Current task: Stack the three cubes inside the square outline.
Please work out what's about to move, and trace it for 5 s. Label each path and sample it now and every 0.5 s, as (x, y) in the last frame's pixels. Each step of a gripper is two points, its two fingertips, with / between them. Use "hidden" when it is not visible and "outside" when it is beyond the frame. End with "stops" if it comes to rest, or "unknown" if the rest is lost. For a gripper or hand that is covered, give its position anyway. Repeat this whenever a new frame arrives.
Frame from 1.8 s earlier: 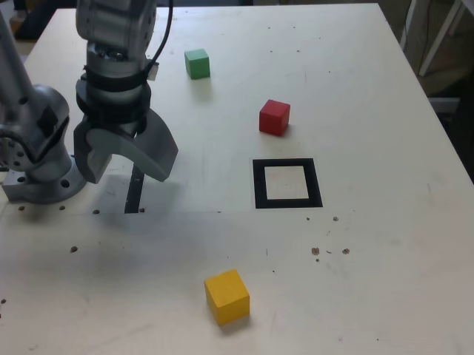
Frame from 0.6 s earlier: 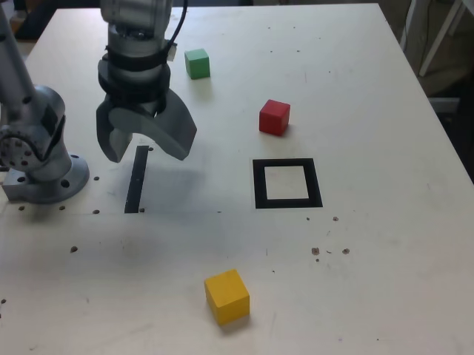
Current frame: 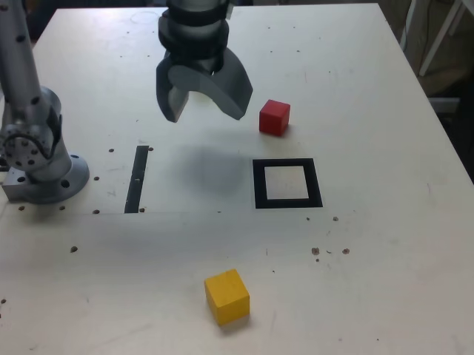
red cube: (274, 118) (274, 118) (274, 118) (274, 118) (271, 118) (269, 118) (262, 125) (269, 145) (278, 161) (282, 166) (283, 169)
gripper: (241, 133)/(181, 114) (278, 118)/(222, 97) (298, 123)/(247, 101) (299, 135)/(256, 115) (280, 133)/(259, 122) (272, 128)/(259, 122) (271, 133)/(257, 127) (269, 153)/(253, 149) (283, 176)/(267, 171) (283, 174)/(268, 170) (314, 189)/(262, 173)

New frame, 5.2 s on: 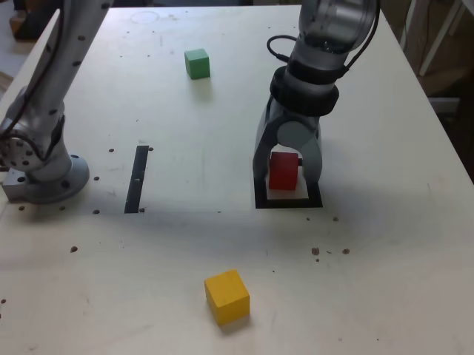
yellow cube: (227, 297) (227, 297) (227, 297) (227, 297) (227, 297) hidden hidden hidden hidden hidden (274, 104)
gripper: (324, 188)/(264, 171) (318, 164)/(256, 149) (290, 181)/(225, 151) (260, 257)/(211, 198) (258, 289)/(214, 225) (247, 322)/(207, 254) (243, 336)/(206, 270) (231, 317)/(211, 283) (222, 301)/(210, 281) (222, 258)/(209, 239) (270, 145)/(251, 135)

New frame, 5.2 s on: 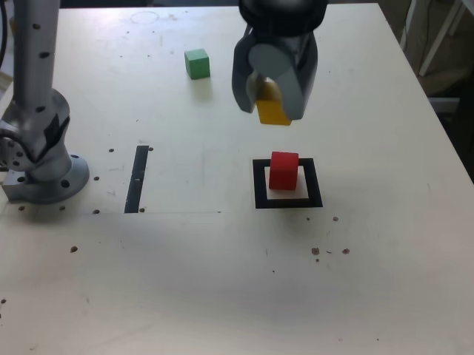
yellow cube: (274, 104) (278, 118) (281, 132) (284, 144) (290, 152) stops
gripper: (284, 113)/(264, 107) (287, 113)/(268, 109) (289, 140)/(270, 135) (292, 154)/(272, 147) (336, 171)/(272, 150) (329, 130)/(263, 112) (257, 63)/(198, 53) (213, 51)/(162, 45) (212, 68)/(166, 61) (220, 70)/(180, 63) (210, 80)/(186, 75)

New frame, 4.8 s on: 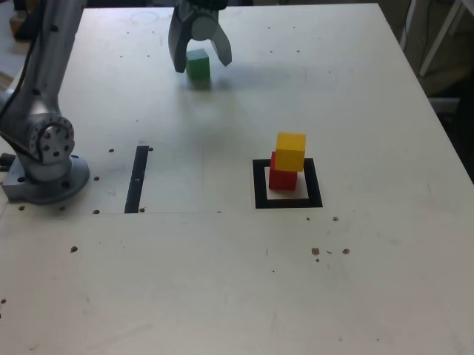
green cube: (197, 64) (202, 63) (207, 62) (239, 52) (265, 70) (273, 100) (281, 116) (287, 128) stops
gripper: (217, 77)/(184, 71) (202, 80)/(189, 78) (209, 76)/(199, 74) (239, 66)/(228, 65) (269, 95)/(256, 92) (275, 128)/(261, 124) (284, 144)/(270, 140) (332, 159)/(265, 137) (310, 119)/(240, 101) (222, 128)/(156, 109) (191, 169)/(126, 151)

